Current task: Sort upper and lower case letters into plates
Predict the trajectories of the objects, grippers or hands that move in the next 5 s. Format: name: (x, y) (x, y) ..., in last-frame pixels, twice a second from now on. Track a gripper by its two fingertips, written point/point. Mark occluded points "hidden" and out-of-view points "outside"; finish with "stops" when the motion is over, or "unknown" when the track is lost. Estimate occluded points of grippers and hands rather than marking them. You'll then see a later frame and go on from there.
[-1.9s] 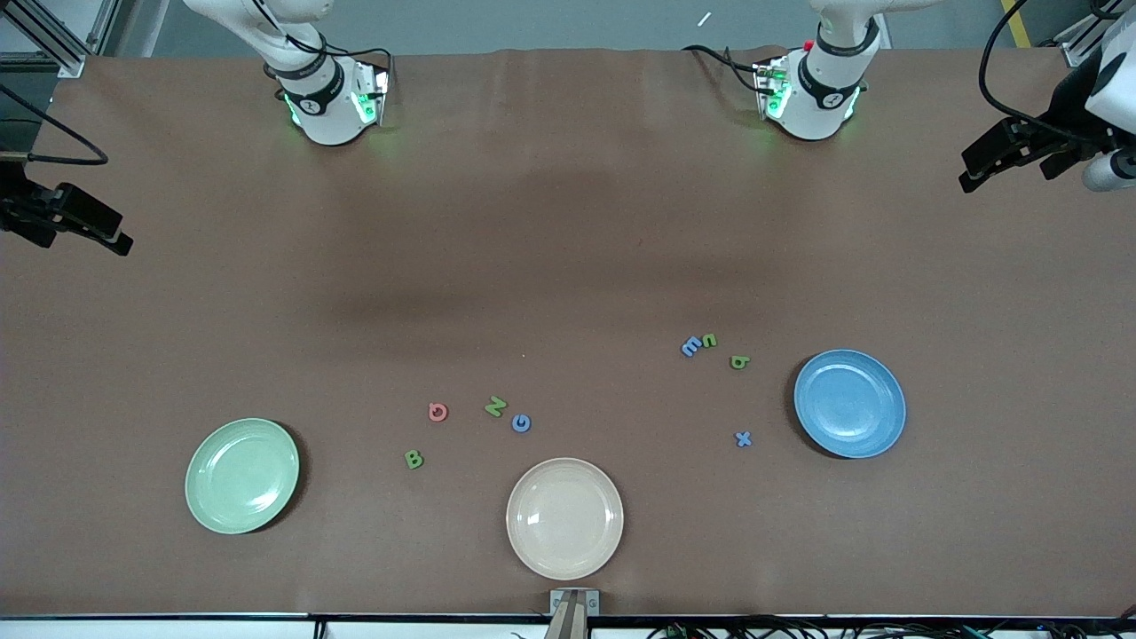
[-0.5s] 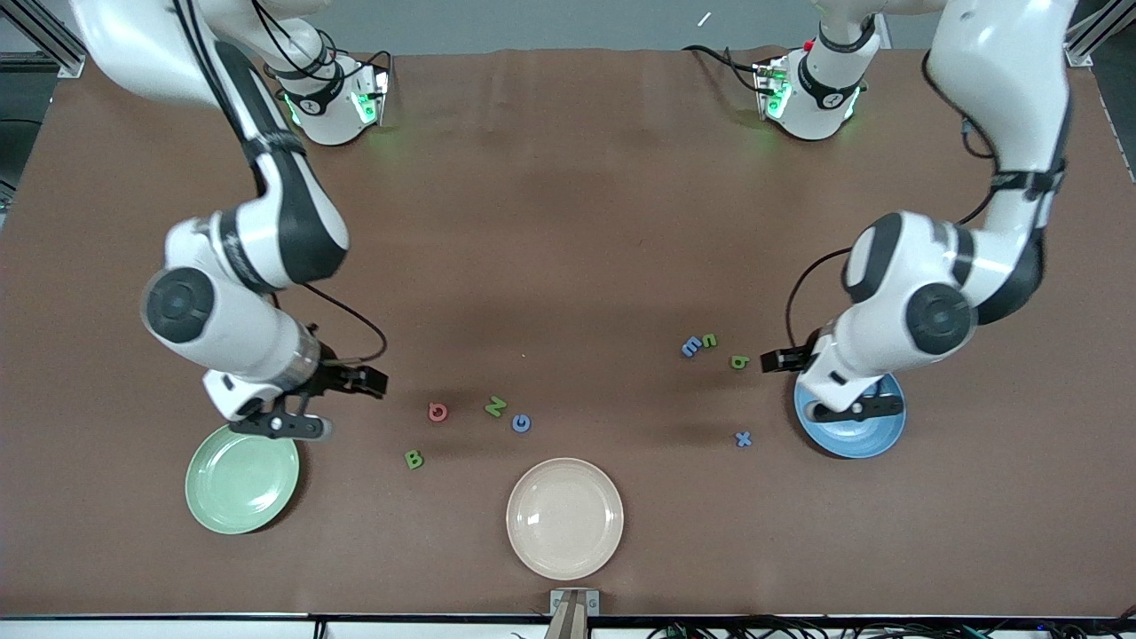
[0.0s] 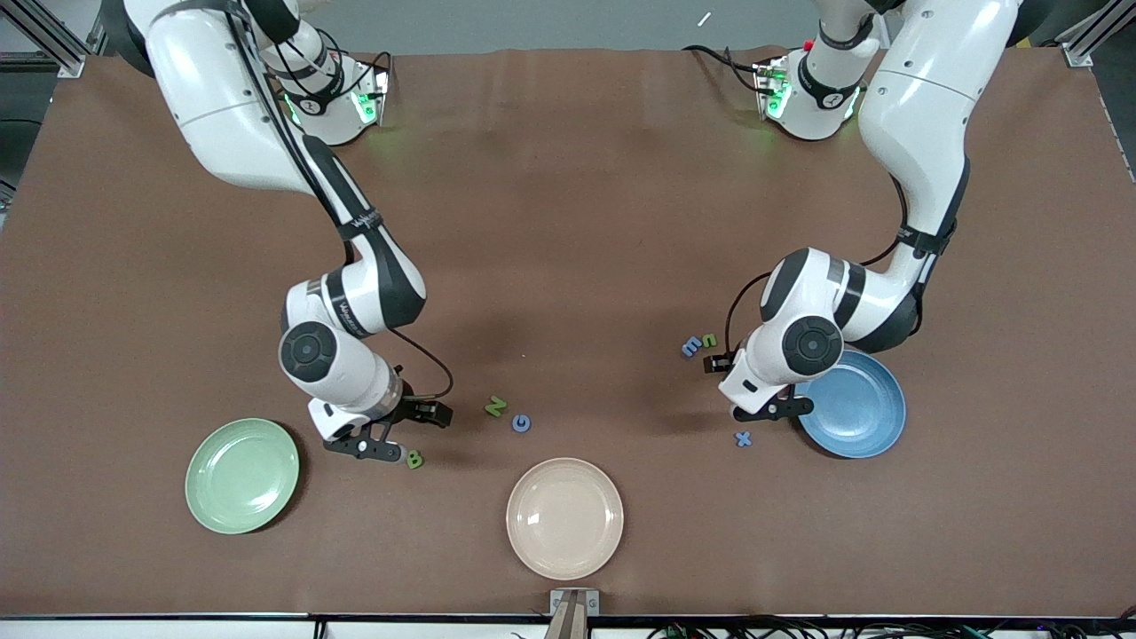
robot's left gripper: (717, 366)/(758, 361) (718, 366)/(753, 362) (729, 361)/(746, 359) (813, 387)/(832, 383) (855, 396)/(883, 389) (793, 407)/(841, 397) (750, 427)/(786, 417) (734, 435)/(765, 426) (733, 436)/(760, 429) (744, 439)/(757, 435) (835, 417)/(849, 413)
robot's right gripper: (397, 415)/(443, 422) (413, 418)/(457, 422) (425, 419)/(454, 420) (420, 428)/(436, 429) (313, 482)/(331, 479) (214, 518)/(247, 506) (267, 510)/(322, 500) (381, 479)/(429, 474) (390, 471)/(433, 467) (406, 471)/(423, 470) (410, 472)/(412, 471)

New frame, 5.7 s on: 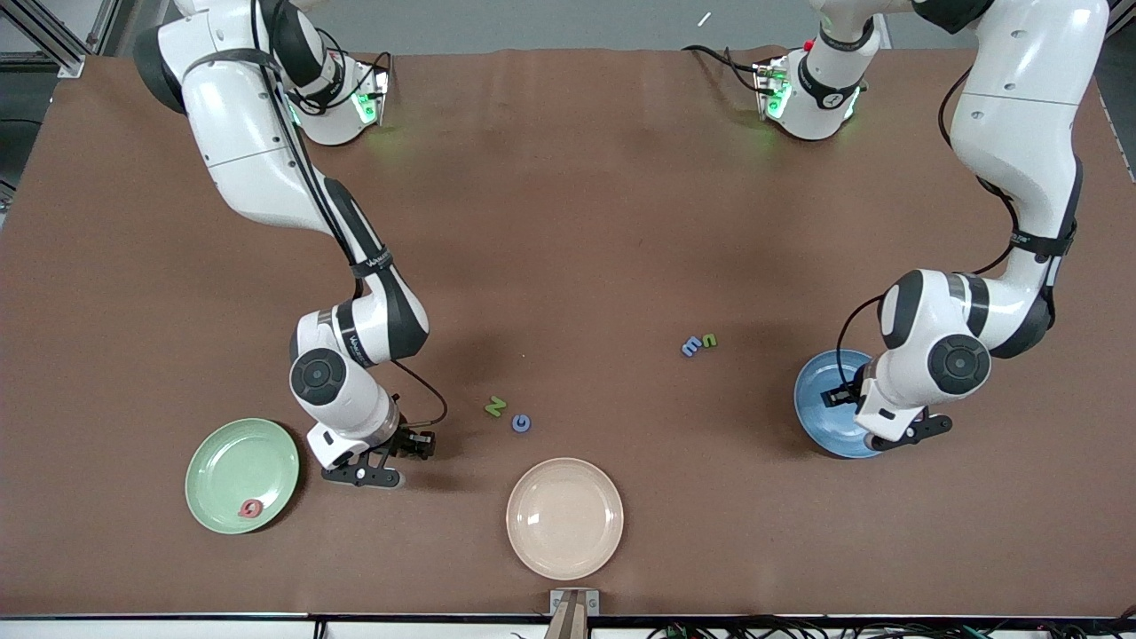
green letter B: hidden hidden hidden (406, 454) hidden (225, 476) hidden (215, 490) stops
robot's left gripper: (831, 398)/(863, 387) (732, 377)/(777, 361) (699, 361)/(739, 346) (706, 363)/(745, 349) (692, 373)/(729, 356) (678, 361)/(718, 344) stops
robot's right gripper: (397, 452)/(424, 455) (399, 445)/(429, 450) (405, 445)/(429, 448) (399, 449)/(417, 452) (286, 466)/(307, 465) (197, 475)/(228, 467) (256, 468)/(308, 464) (391, 431)/(437, 446) (448, 414)/(489, 435) (466, 399)/(504, 418) (479, 401)/(503, 413)

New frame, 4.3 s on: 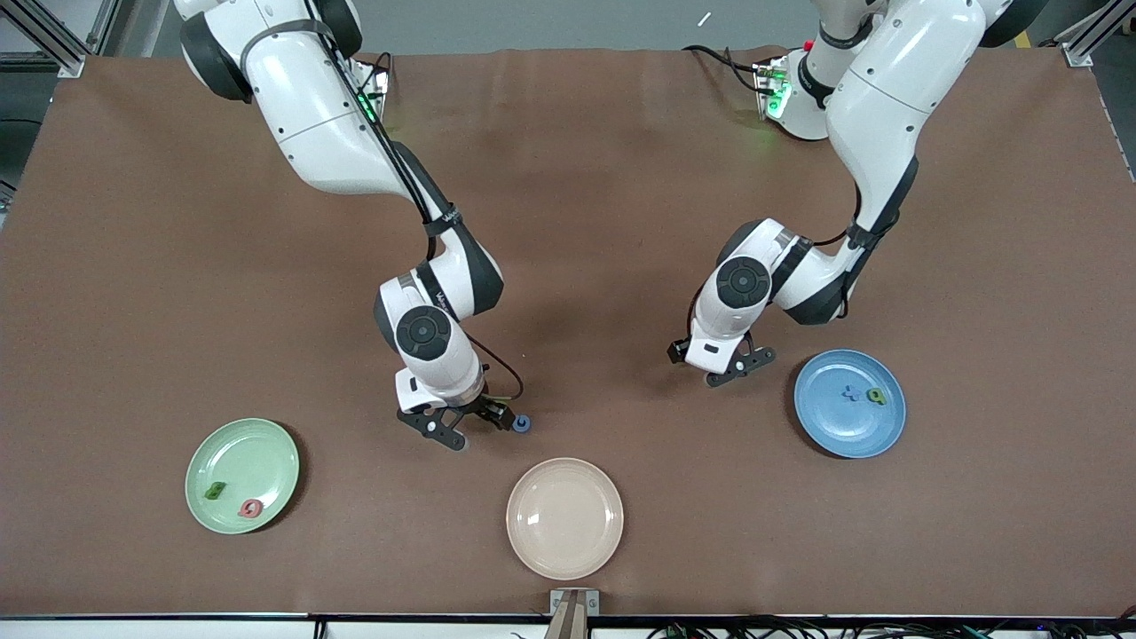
green letter N: hidden (495, 406) (495, 406) hidden hidden (263, 477) stops
robot's left gripper: (683, 357)/(720, 340) (683, 357)/(717, 341) (685, 355)/(715, 340) (687, 354)/(714, 341) (687, 354)/(714, 341) (697, 361)/(725, 347) (755, 382)/(784, 369) (813, 400)/(845, 388) (861, 403)/(895, 395) (898, 398)/(933, 392) (877, 402)/(910, 397)
robot's right gripper: (461, 404)/(501, 424) (475, 398)/(505, 414) (485, 405)/(501, 413) (420, 419)/(437, 427) (272, 453)/(294, 451) (233, 473)/(271, 467) (325, 460)/(374, 464) (436, 429)/(480, 445) (480, 424)/(524, 434) (498, 423)/(537, 429) (507, 430)/(525, 432)

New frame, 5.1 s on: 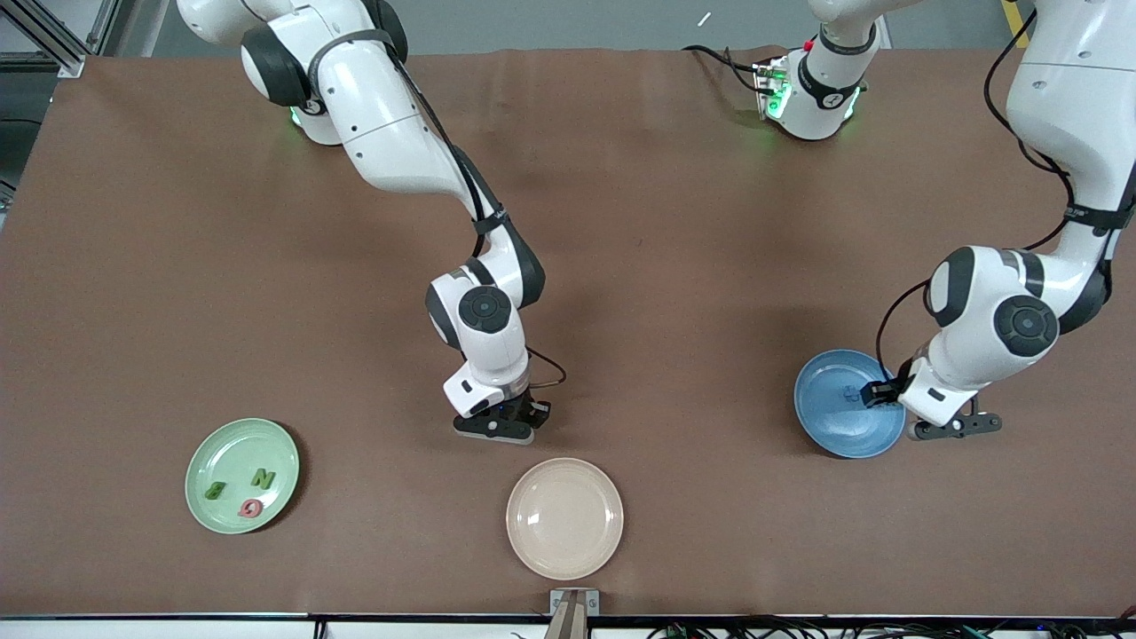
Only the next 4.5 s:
robot's left gripper: (869, 404)/(903, 400) (852, 412)/(903, 407) (884, 402)/(941, 394) (959, 366)/(1028, 352) (1000, 303)/(1077, 288) (988, 247)/(1062, 232) (952, 224)/(1025, 213) (937, 223)/(1010, 214) (953, 225)/(1026, 214) (957, 216)/(1031, 205)
robot's right gripper: (509, 430)/(525, 432) (488, 443)/(505, 446) (388, 480)/(406, 479) (272, 494)/(292, 490) (223, 474)/(253, 466) (173, 474)/(232, 459) (91, 400)/(159, 397) (77, 346)/(145, 352) (68, 279)/(139, 285) (57, 273)/(128, 279)

